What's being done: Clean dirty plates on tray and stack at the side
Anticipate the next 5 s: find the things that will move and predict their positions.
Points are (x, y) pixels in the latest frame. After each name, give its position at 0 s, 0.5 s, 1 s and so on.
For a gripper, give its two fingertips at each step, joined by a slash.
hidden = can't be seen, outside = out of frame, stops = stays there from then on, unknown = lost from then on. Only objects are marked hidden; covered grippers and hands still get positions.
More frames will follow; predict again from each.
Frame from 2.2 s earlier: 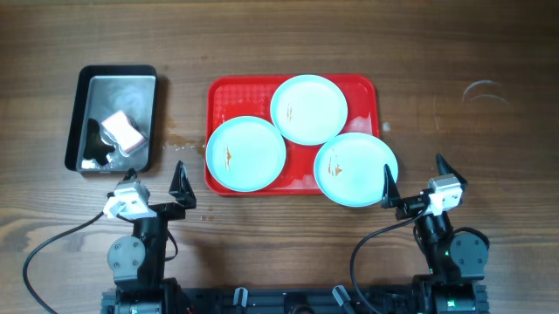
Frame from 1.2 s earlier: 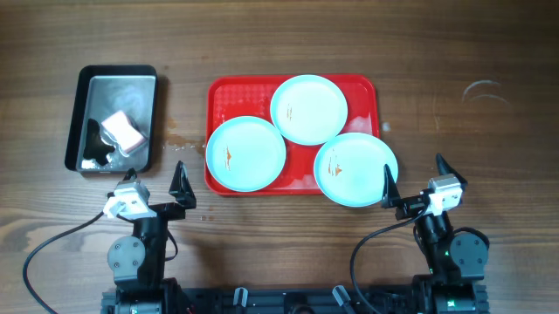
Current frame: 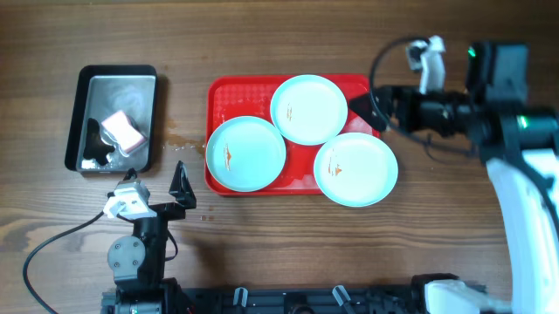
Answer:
pink sponge: (123, 132) (123, 132) hidden (125, 134) (126, 136) (129, 136) (132, 134) (139, 139) (165, 133) hidden hidden
robot's left gripper: (134, 171)/(178, 164) (134, 170)/(178, 164) (126, 124)/(172, 111) (114, 117)/(152, 90) (108, 137)/(137, 107) (121, 133)/(138, 117) (131, 128)/(131, 128) (132, 136)/(132, 136) (161, 126)/(161, 126) (202, 119)/(202, 119) (250, 143)/(250, 143)
robot's right gripper: (347, 103)/(379, 101) (325, 110)/(358, 121) (330, 113)/(364, 121) (320, 105)/(367, 101) (321, 107)/(367, 103) (320, 106)/(367, 103) (320, 104)/(361, 103) (288, 142)/(289, 142) (276, 159)/(291, 161) (284, 159)/(284, 159) (281, 157)/(281, 157)

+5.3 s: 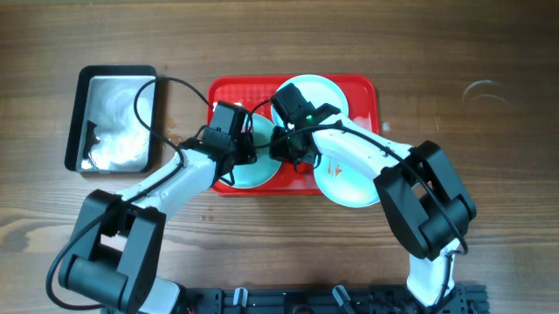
pale green plate: (246, 152) (244, 151) (246, 154) (259, 154) (249, 153) (247, 154) (247, 154) (246, 153) stops
robot's left gripper: (243, 146)/(243, 146) (219, 143)/(219, 143) (214, 139)/(214, 139) (253, 147)/(253, 147) (233, 148)/(233, 148) (230, 150)/(230, 150) (230, 151)/(230, 151) (237, 159)/(237, 159) (217, 149)/(217, 149) (235, 156)/(235, 156) (212, 146)/(212, 146)
robot's right gripper: (281, 157)/(281, 157) (280, 157)/(280, 157) (286, 160)/(287, 160) (301, 156)/(301, 156) (300, 156)/(301, 156) (280, 162)/(295, 164) (283, 166)/(284, 166) (283, 166)/(283, 166) (281, 166)/(282, 166) (281, 166)/(281, 166) (277, 165)/(277, 165)

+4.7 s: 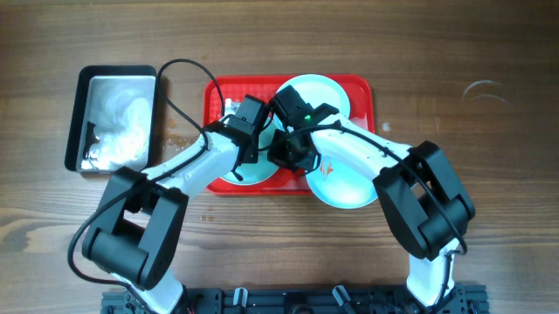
pale green plate: (245, 148) (243, 152) (252, 148) (277, 134) (302, 120) (283, 117) (276, 119) (341, 100) (451, 77) (487, 102) (491, 107)
robot's left gripper: (231, 149)/(232, 149) (215, 156)/(215, 156) (215, 156)/(215, 156) (200, 143)/(200, 142) (190, 142)/(190, 142) (198, 135)/(198, 135) stops
robot's right gripper: (279, 165)/(280, 165) (277, 167)/(278, 167) (278, 168)/(278, 168) (278, 166)/(278, 166) (344, 127)/(344, 127) (318, 98)/(319, 98) (300, 108)/(300, 108) (366, 100)/(366, 100) (489, 101)/(489, 101) (517, 137)/(517, 138) (501, 107)/(515, 129)

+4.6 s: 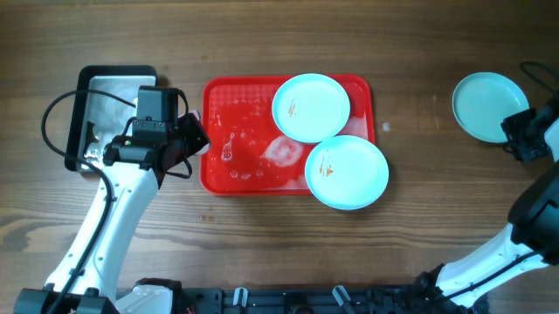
pink sponge: (197, 133) (197, 133) (197, 133) (197, 133) (234, 127) (265, 122) hidden hidden hidden hidden (236, 151)
light blue plate: (311, 108) (311, 108) (311, 108) (307, 108) (282, 125) (261, 139) (251, 138) (248, 137) (245, 135) stops
robot's left gripper: (195, 135)/(195, 135) (195, 135)/(195, 135) (195, 135)/(195, 135) (195, 135)/(195, 135) (211, 123)/(212, 123) (265, 135)/(265, 135) (250, 134)/(250, 134) (249, 134)/(249, 134) (238, 134)/(238, 134) (221, 130)/(221, 130) (235, 145)/(235, 145)
robot's right gripper: (513, 131)/(519, 145) (465, 93)/(483, 112) (339, 103)/(352, 107) (342, 114)/(343, 114) (305, 129)/(306, 129) (299, 134)/(300, 134) (299, 133)/(299, 133) (280, 136)/(286, 137) (281, 139)/(281, 139) stops

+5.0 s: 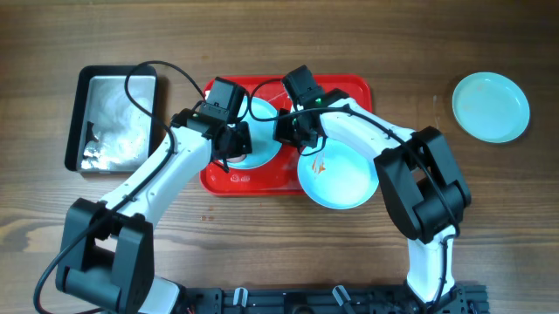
pink sponge: (236, 151) (231, 146) (227, 144) (225, 154) hidden hidden hidden (230, 148) (219, 145) (200, 141) (183, 137)
light blue plate: (245, 133) (243, 135) (241, 139) (241, 145) (240, 140) (238, 137) (239, 137) (240, 137) (240, 136) (245, 123) (294, 90)
robot's left gripper: (235, 145)/(235, 145) (237, 128)/(237, 128) (228, 144)/(228, 144) (222, 151)/(222, 151) (202, 144)/(202, 144) (217, 139)/(217, 139) (208, 146)/(208, 146) (227, 143)/(228, 143) (214, 147)/(214, 147) (180, 135)/(180, 135) (174, 132)/(174, 132)
robot's right gripper: (281, 140)/(281, 140) (280, 140)/(281, 140) (278, 143)/(278, 143) (276, 142)/(276, 143) (274, 143)/(274, 143) (274, 143)/(275, 143) (274, 143)/(275, 143) (277, 141)/(277, 141) (275, 142)/(275, 142) (276, 141)/(276, 141) (332, 96)/(332, 96)

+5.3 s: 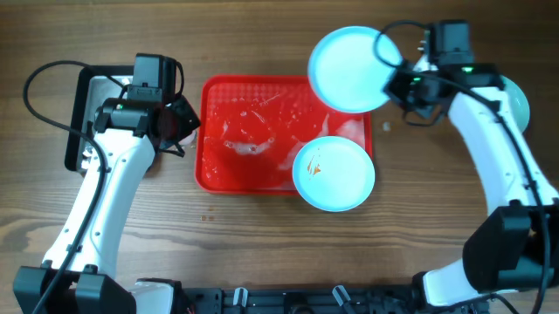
pink sponge: (186, 133) (202, 130) (217, 126) (233, 123) (233, 123) (233, 123) (233, 124) (232, 124) (232, 124) (228, 123) (221, 122)
light blue plate: (355, 69) (362, 63) (369, 57) (376, 51) (367, 60) (358, 69) (438, 91) (488, 105) stops
robot's left gripper: (179, 126)/(180, 126) (226, 114)/(226, 114) (230, 114)/(231, 114) (231, 114)/(231, 114) (231, 114)/(231, 114) (231, 114)/(231, 114) (230, 114)/(231, 114) (230, 116)/(230, 116) (230, 116)/(230, 116) (226, 115)/(226, 115) (219, 114)/(219, 114)
robot's right gripper: (393, 92)/(393, 92) (500, 117)/(500, 117) (441, 93)/(441, 93) (404, 70)/(405, 70) (397, 83)/(398, 83) (387, 85)/(387, 85) (471, 106)/(471, 106) (518, 148)/(518, 148) (495, 138)/(496, 145) (375, 145)/(380, 149) (315, 144)/(325, 148)

